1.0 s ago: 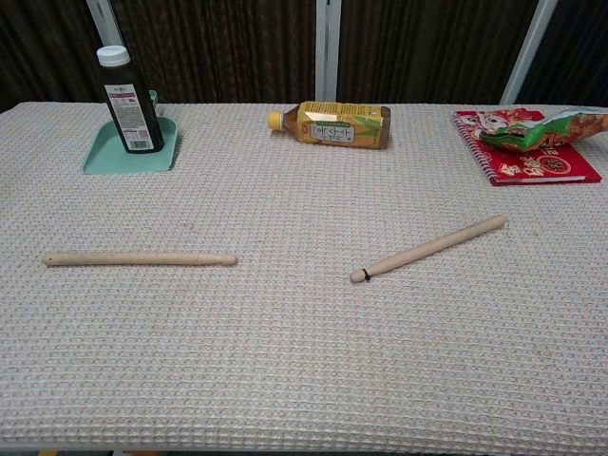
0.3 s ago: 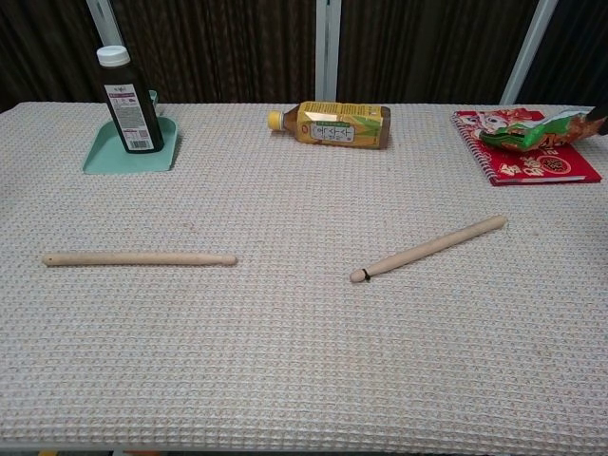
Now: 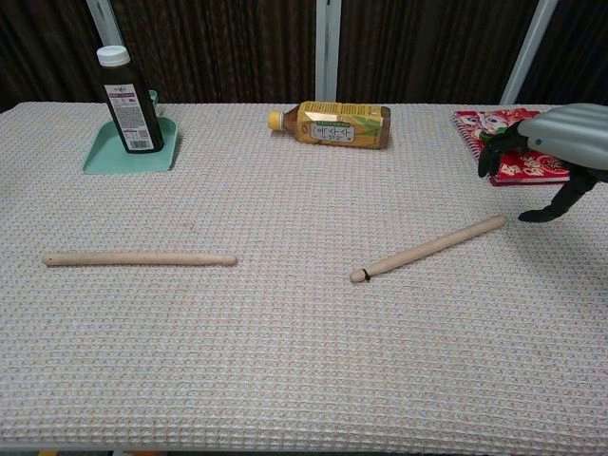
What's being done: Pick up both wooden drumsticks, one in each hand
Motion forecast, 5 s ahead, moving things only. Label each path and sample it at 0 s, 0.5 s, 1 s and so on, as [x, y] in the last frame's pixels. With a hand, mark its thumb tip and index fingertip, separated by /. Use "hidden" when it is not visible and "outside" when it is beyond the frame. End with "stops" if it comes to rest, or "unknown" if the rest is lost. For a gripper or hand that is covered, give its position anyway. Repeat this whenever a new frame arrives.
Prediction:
wooden drumstick with black band: [429, 248] [429, 248] [428, 248] [426, 243] [429, 206] [496, 92] [510, 99] [513, 108] [515, 115] [519, 121] [486, 135]
plain wooden drumstick: [139, 258] [139, 258] [139, 258] [139, 258] [139, 258] [139, 258] [139, 258] [139, 258] [141, 253] [147, 238] [176, 184]
left robot hand: outside outside outside outside outside [48, 208]/[71, 156] [71, 249]/[85, 214] [79, 264]/[90, 240] [82, 268]/[91, 245] [88, 261]/[92, 243] [116, 221]/[118, 202]
right robot hand: [521, 218]/[482, 175] [483, 239]/[462, 218] [475, 237]/[461, 223] [473, 233]/[461, 222] [481, 206]/[469, 194] [549, 114]/[553, 93] [568, 121]/[570, 101] [570, 130]/[564, 112] [572, 137]/[566, 121] [575, 143]/[569, 127] [546, 180]/[541, 164]

